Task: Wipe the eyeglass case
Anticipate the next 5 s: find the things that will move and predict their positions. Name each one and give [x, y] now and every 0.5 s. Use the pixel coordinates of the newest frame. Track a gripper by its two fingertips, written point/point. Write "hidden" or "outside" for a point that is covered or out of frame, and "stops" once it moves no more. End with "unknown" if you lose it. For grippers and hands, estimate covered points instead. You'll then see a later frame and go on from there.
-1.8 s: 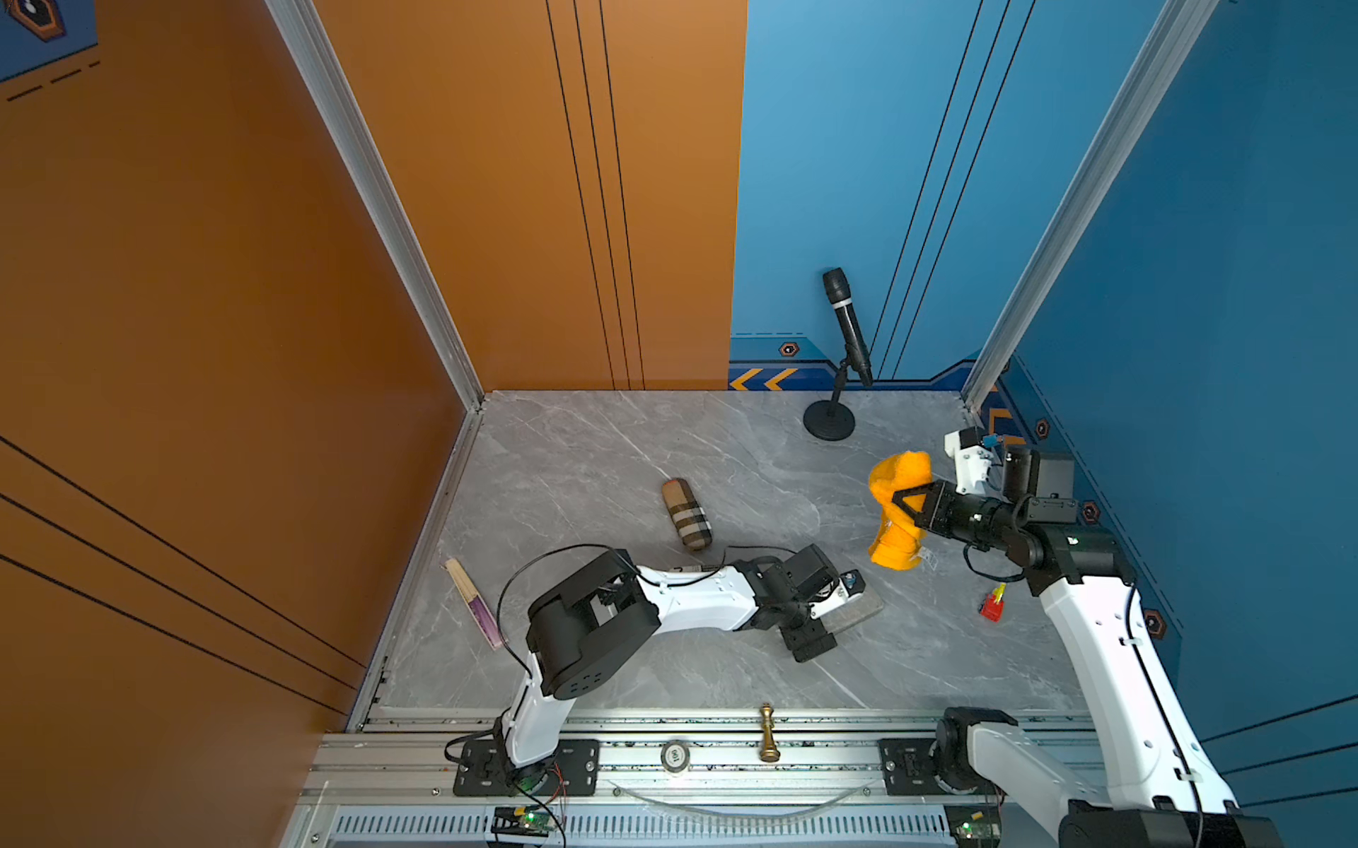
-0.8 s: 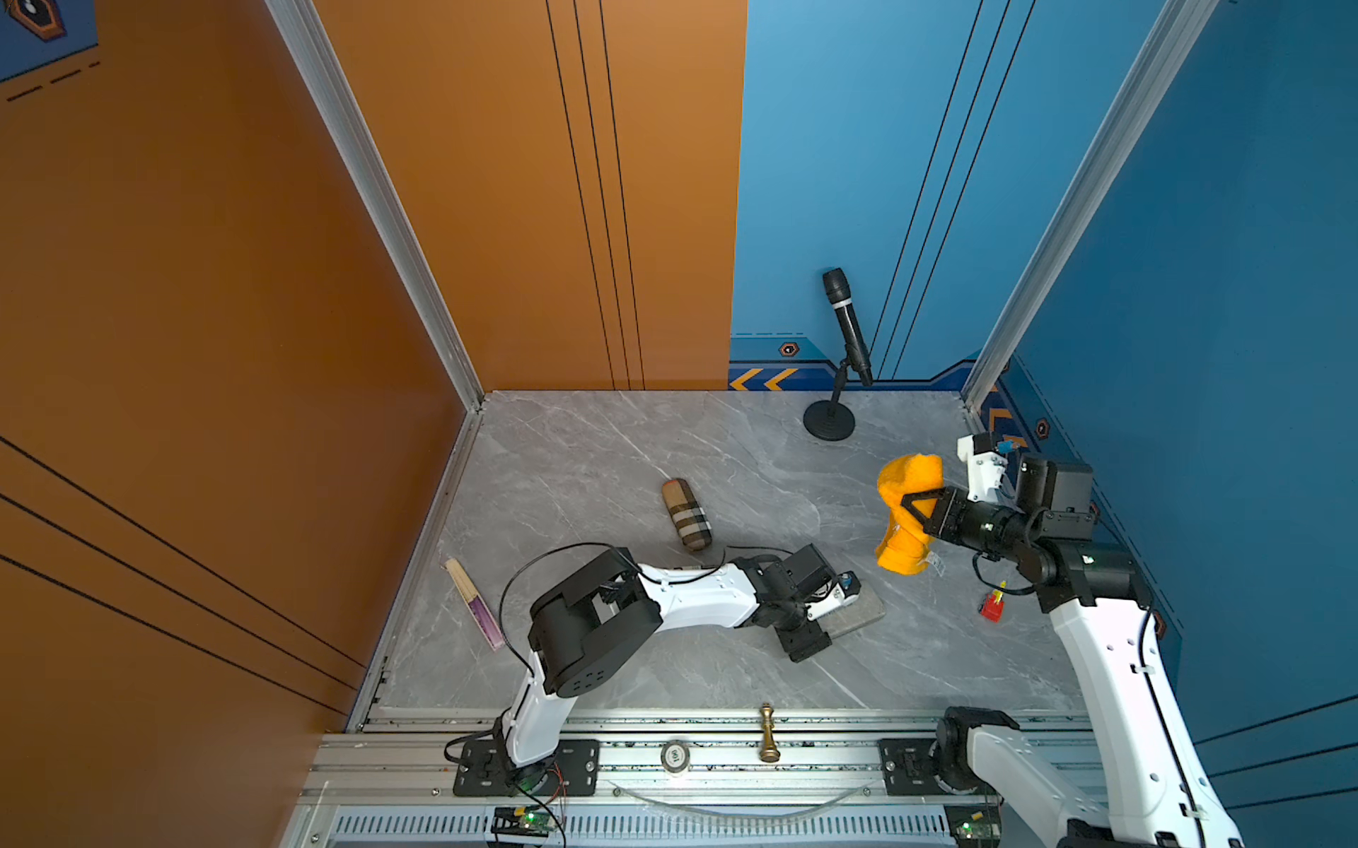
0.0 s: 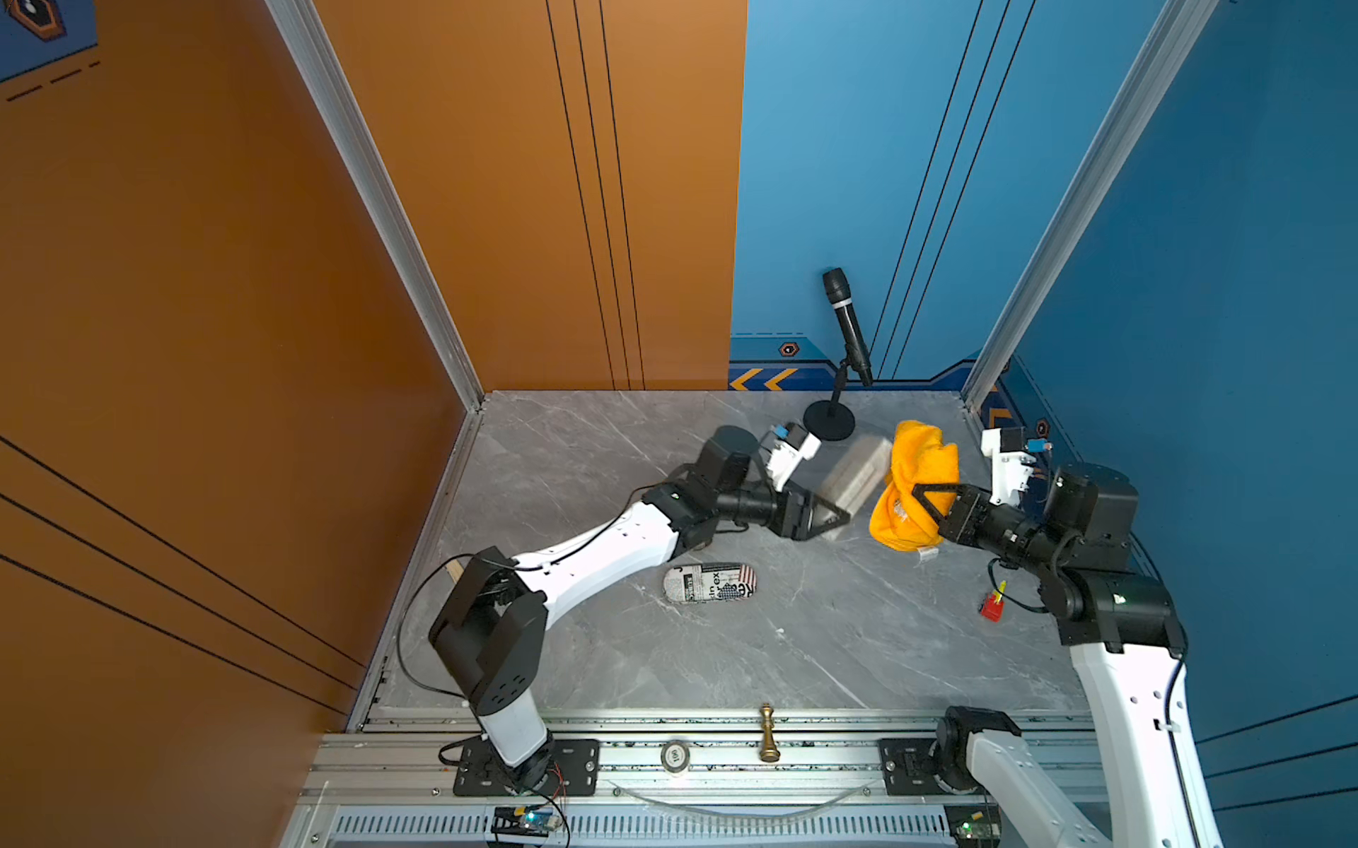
grey eyeglass case: [851, 481] [836, 426] [840, 452] [830, 454] [845, 475] [830, 473] [822, 468] [825, 481] [824, 472] [817, 462] hidden
orange cloth: [914, 488] [853, 492] [885, 418] [866, 458] [855, 411] [874, 488] [850, 488] [854, 460] [858, 492] [853, 531] [886, 524]
robot's left gripper: [824, 508]/[846, 519] [833, 472]/[832, 458] [843, 501]/[841, 483] [842, 501]/[840, 485] [849, 523]/[847, 510] [830, 518]/[832, 504] [831, 520]/[836, 507] [826, 524]/[833, 513] [821, 515]/[835, 504] [820, 510]/[841, 494] [804, 547]/[838, 536]
robot's right gripper: [918, 489]/[920, 490] [850, 486]/[851, 485] [873, 411]/[874, 410] [848, 460]/[849, 459] [855, 409]/[856, 409] [867, 490]/[870, 489] [842, 468]/[844, 467] [833, 471]/[835, 470] [834, 483]/[835, 484] [872, 508]/[873, 508] [915, 485]/[916, 487]

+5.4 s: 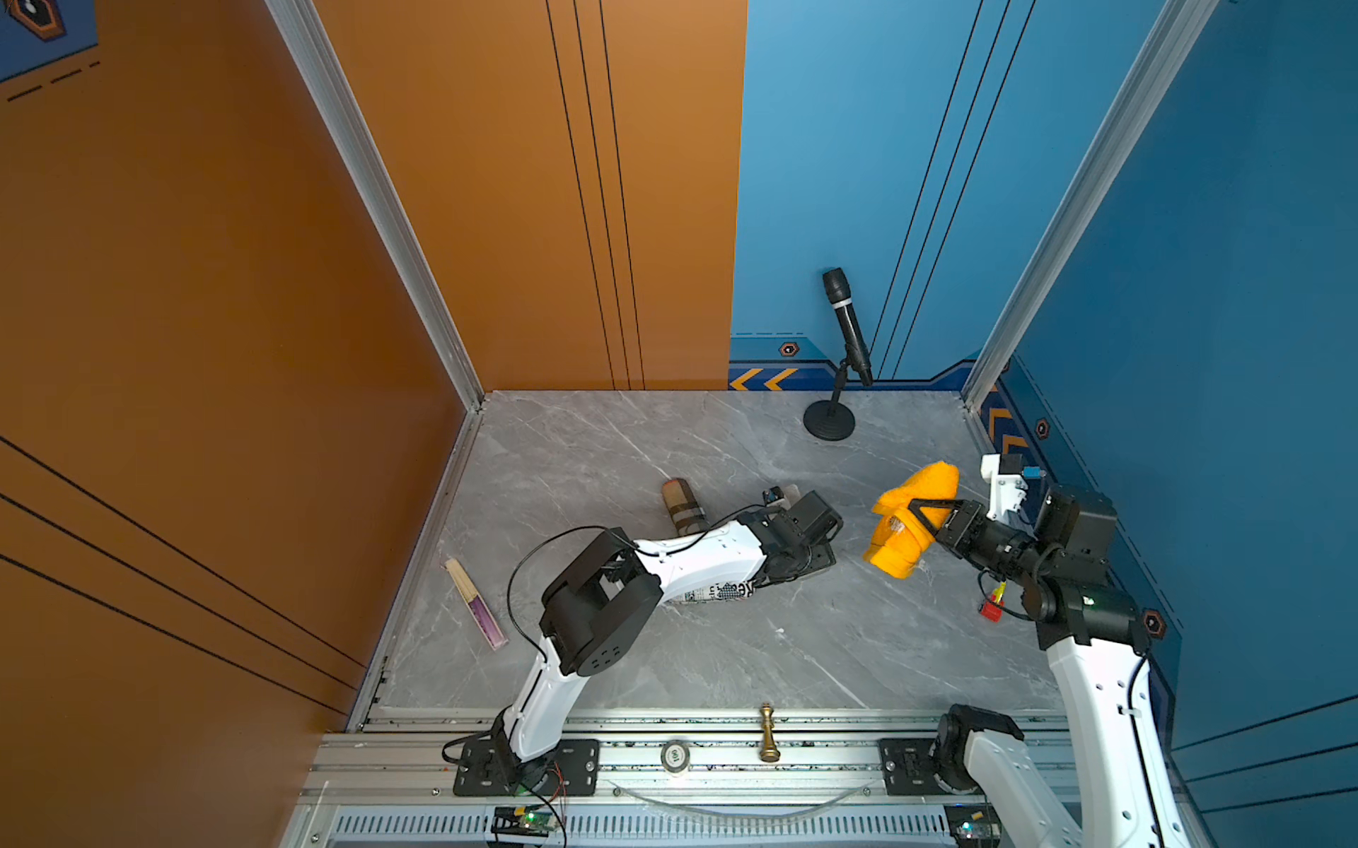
orange cloth: [912, 519] [915, 523] [917, 524] [930, 519] [943, 511] [931, 492] [917, 498] [913, 500] stops
robot's left gripper: [791, 564]/[825, 551] [786, 579]/[820, 563] [786, 585]/[834, 566] [827, 573]/[877, 556] [833, 558]/[882, 555] [775, 490]/[799, 533] [786, 505]/[786, 553] [792, 514]/[788, 559] [794, 515]/[790, 560] [787, 531]/[785, 572] [790, 541]/[791, 572]
robot's right gripper: [914, 504]/[916, 506] [916, 510]/[918, 512] [917, 509]/[919, 510] [927, 507]/[929, 509] [950, 496]/[951, 498] [932, 478]/[934, 480] [916, 486]/[918, 488] [912, 488]/[915, 490] stops

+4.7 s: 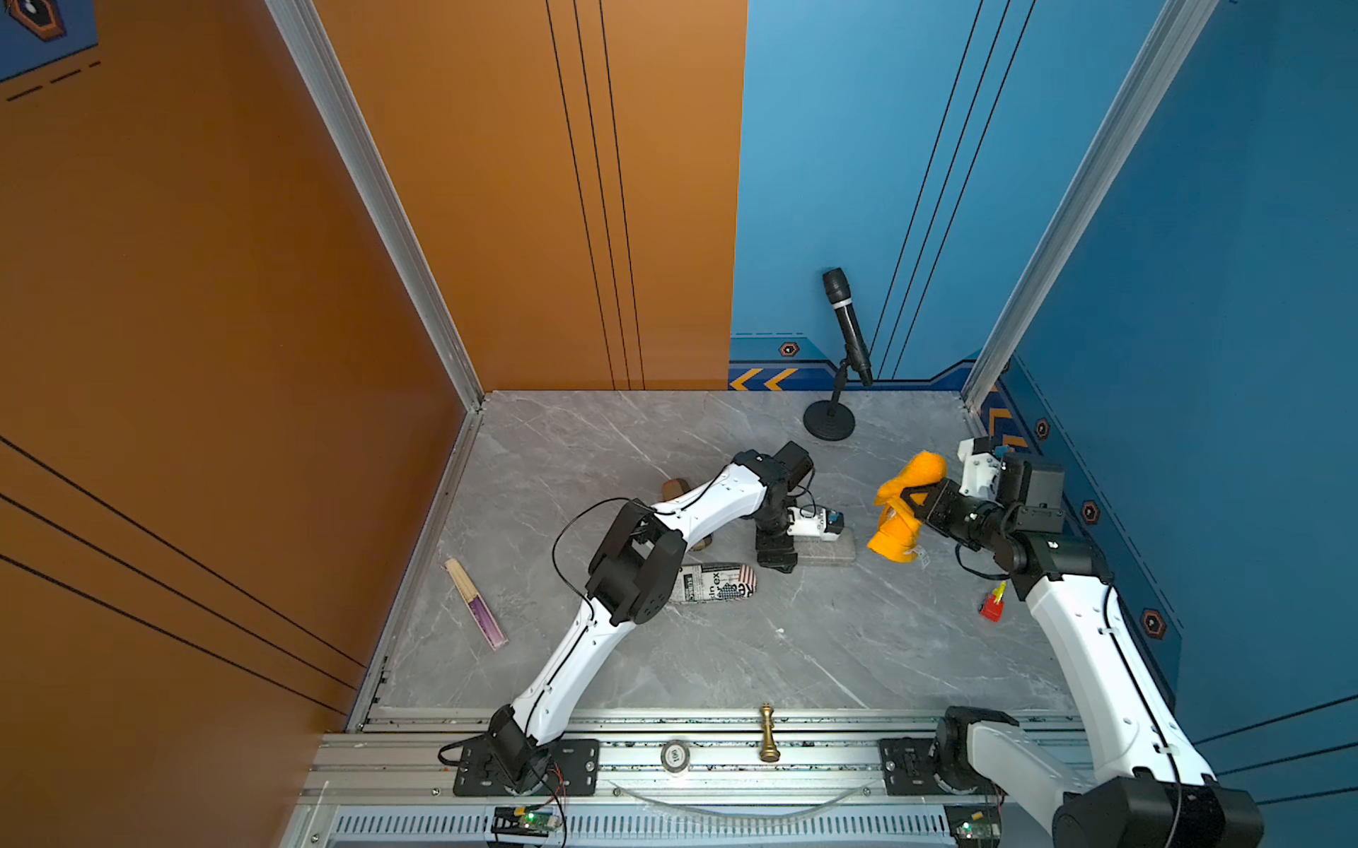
grey eyeglass case: [813, 547] [817, 558] [821, 558] [811, 550] [805, 546] [797, 538] [792, 528] [794, 517] [801, 510] [804, 516] [808, 535]
orange cloth: [906, 507] [912, 513] [885, 541] [853, 550] [847, 546] [847, 542] [837, 537] [838, 526] [847, 510] [856, 494] [878, 464]
robot's left gripper: [788, 534]/[788, 573] [788, 546]/[791, 577] [814, 538]/[821, 576] [802, 537]/[817, 575] [798, 527]/[816, 563] [786, 521]/[806, 557] [777, 513]/[799, 546] [781, 523]/[805, 543] [784, 516]/[807, 527] [774, 530]/[799, 540] [771, 543]/[791, 567]
robot's right gripper: [906, 493]/[908, 495] [912, 501]/[914, 502] [872, 527]/[875, 528] [844, 535]/[846, 536] [834, 533]/[836, 535] [812, 537]/[814, 538] [865, 514]/[867, 515] [821, 527]/[823, 527] [819, 519]/[821, 519] [855, 494]/[857, 495] [886, 459]/[888, 460]

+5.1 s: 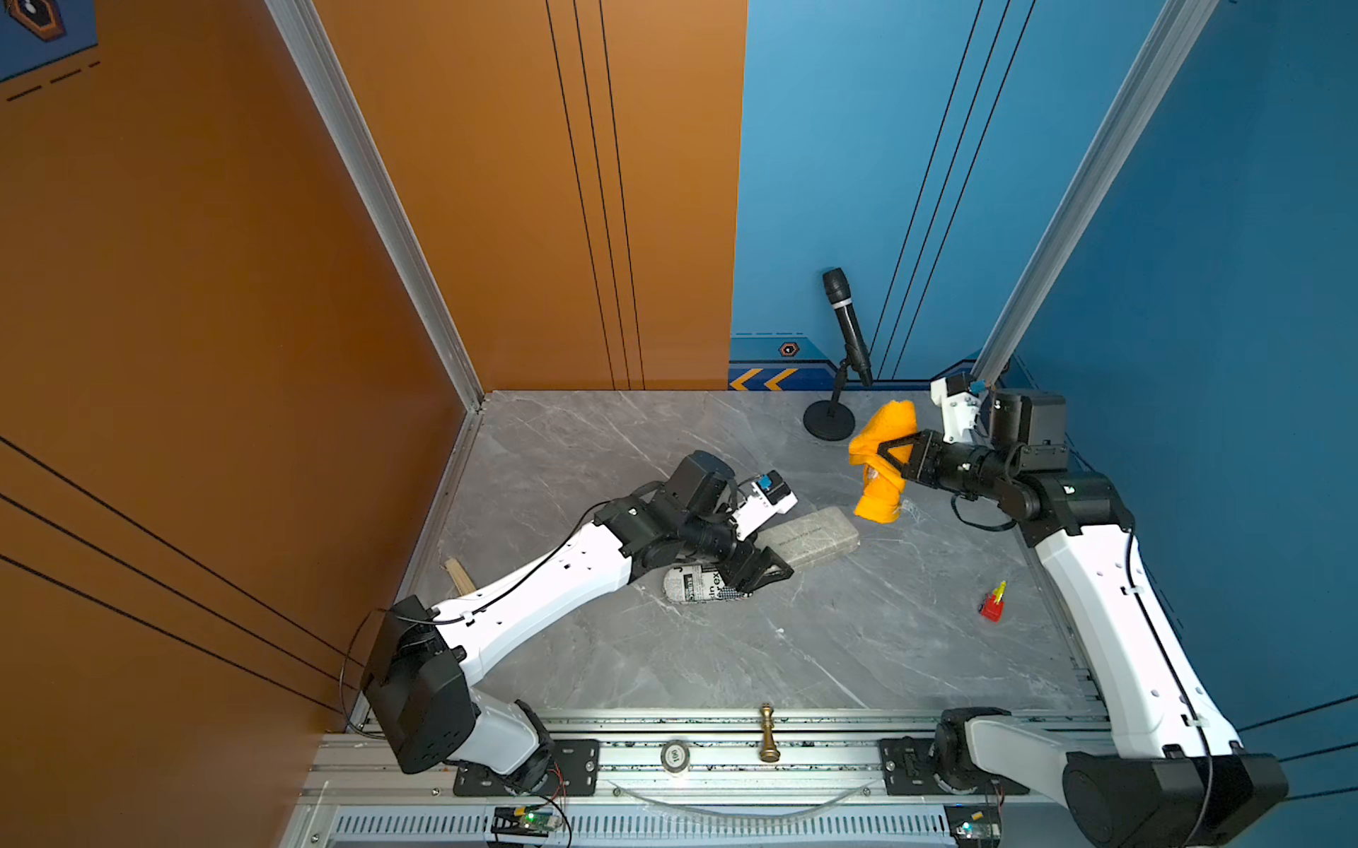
grey eyeglass case: [808, 538] [810, 560] [792, 557] [775, 547] [761, 523] [747, 530] [774, 540] [767, 531] [776, 542] [774, 526] [762, 463]
orange cloth: [883, 458] [843, 474] [822, 503] [800, 501] [839, 512] [847, 515] [824, 506] [821, 517] [811, 511] [814, 502] [805, 516]
robot's left gripper: [769, 543]/[790, 574] [782, 529]/[787, 570] [772, 528]/[775, 568] [757, 522]/[763, 562] [725, 520]/[742, 560] [720, 529]/[738, 570] [743, 531]/[761, 573] [733, 527]/[754, 566] [736, 528]/[758, 566] [739, 542]/[763, 580] [746, 487]/[771, 497]
robot's right gripper: [882, 449]/[884, 450] [802, 482]/[805, 482] [807, 509]/[810, 509] [827, 500]/[829, 501] [855, 509]/[858, 509] [839, 509]/[842, 509] [824, 494]/[826, 495] [812, 509]/[814, 510] [809, 514]/[811, 515] [814, 493]/[815, 493] [806, 519]/[808, 518]

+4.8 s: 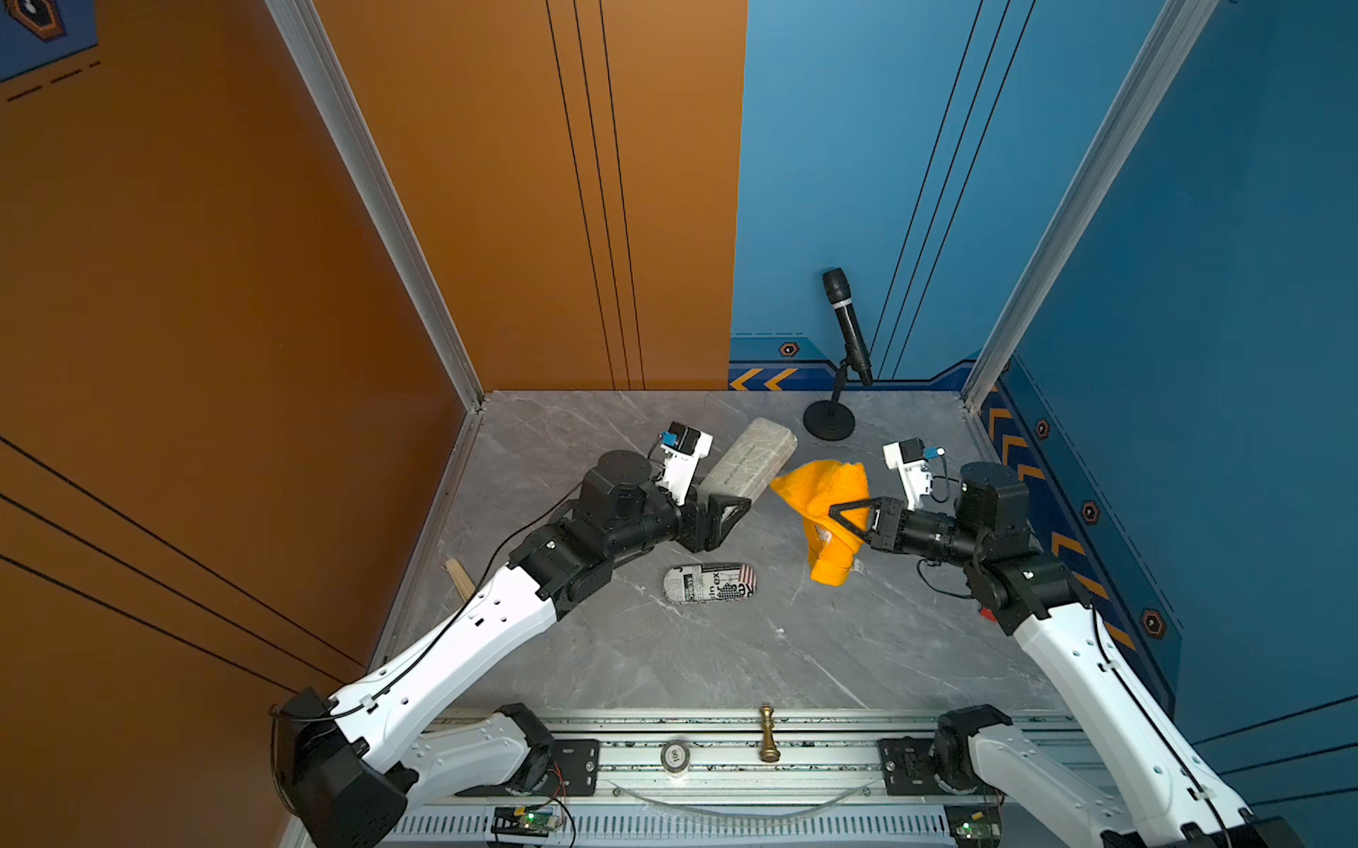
grey eyeglass case: [745, 469] [787, 454] [785, 460] [796, 460] [823, 522] [816, 523] [829, 544] [824, 561] stops
orange cloth: [823, 515] [779, 517] [819, 458] [791, 526] [872, 422] [911, 454] [914, 500] [914, 534] [923, 546] stops
robot's left gripper: [718, 487]/[749, 505] [766, 482]/[784, 484] [767, 493]/[784, 492] [778, 493]/[792, 487] [794, 545]/[809, 543] [782, 524]/[804, 546] [799, 532]/[808, 567] [799, 548]/[803, 581] [787, 540]/[792, 572] [790, 538]/[795, 570] [795, 532]/[802, 579]
robot's right gripper: [832, 510]/[834, 510] [778, 494]/[779, 493] [809, 448]/[811, 447] [788, 506]/[790, 505] [870, 414]/[872, 414] [908, 436]/[911, 437] [911, 487]/[915, 487] [908, 513]/[911, 513] [912, 520]/[915, 519] [887, 537]/[899, 533] [870, 525]/[900, 522]

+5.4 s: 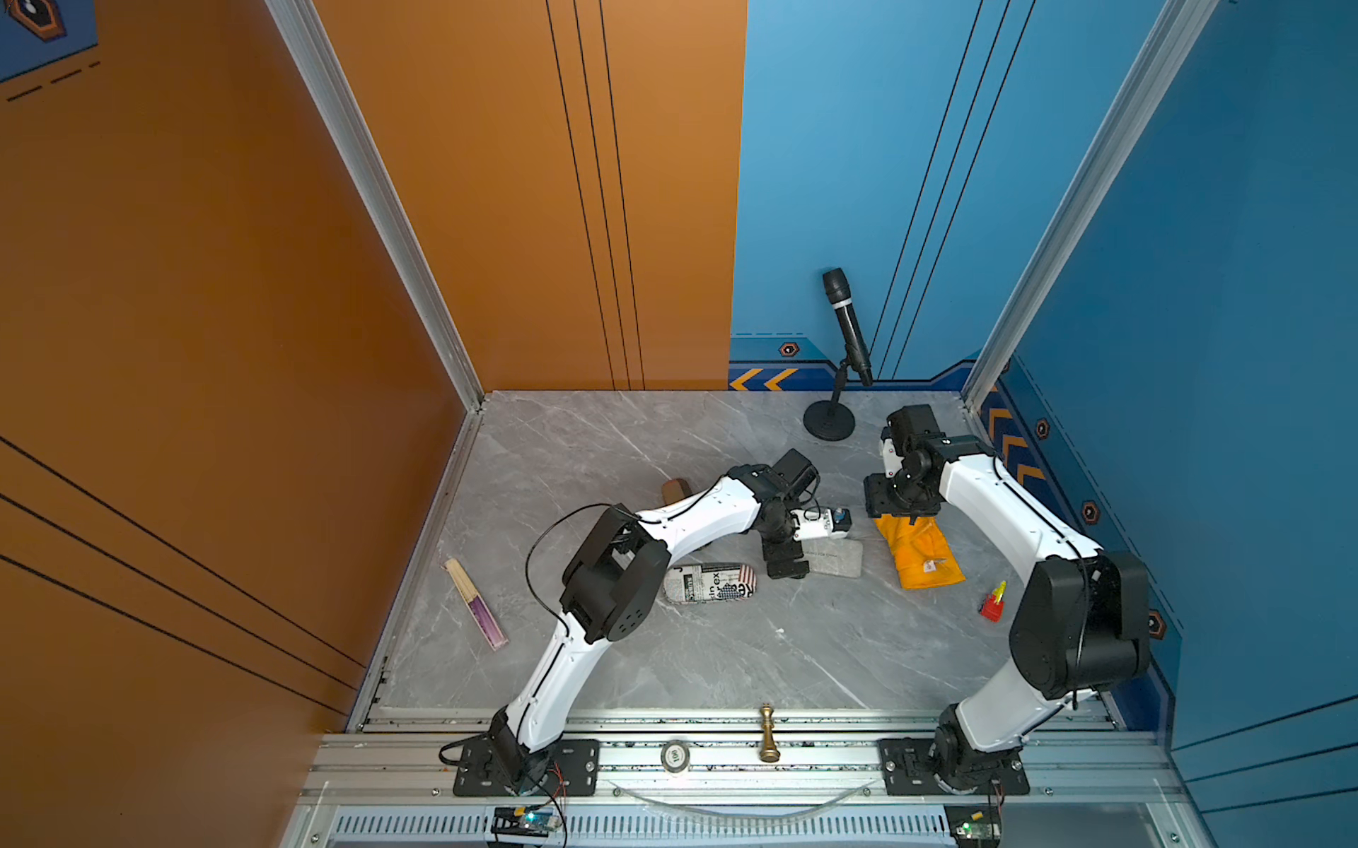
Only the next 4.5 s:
robot's left gripper: [795, 529]/[801, 576] [786, 532]/[794, 578] [787, 528]/[798, 573] [788, 514]/[801, 559] [798, 495]/[823, 532] [835, 490]/[871, 513] [867, 525]/[889, 547] [884, 521]/[902, 538] stops
robot's right gripper: [869, 507]/[904, 507] [868, 497]/[903, 496] [883, 507]/[899, 507] [869, 520]/[871, 520] [878, 533]/[880, 534] [877, 523]/[879, 525] [886, 506]/[892, 514] [883, 512]/[889, 521] [888, 503]/[892, 512] [905, 490]/[909, 500]

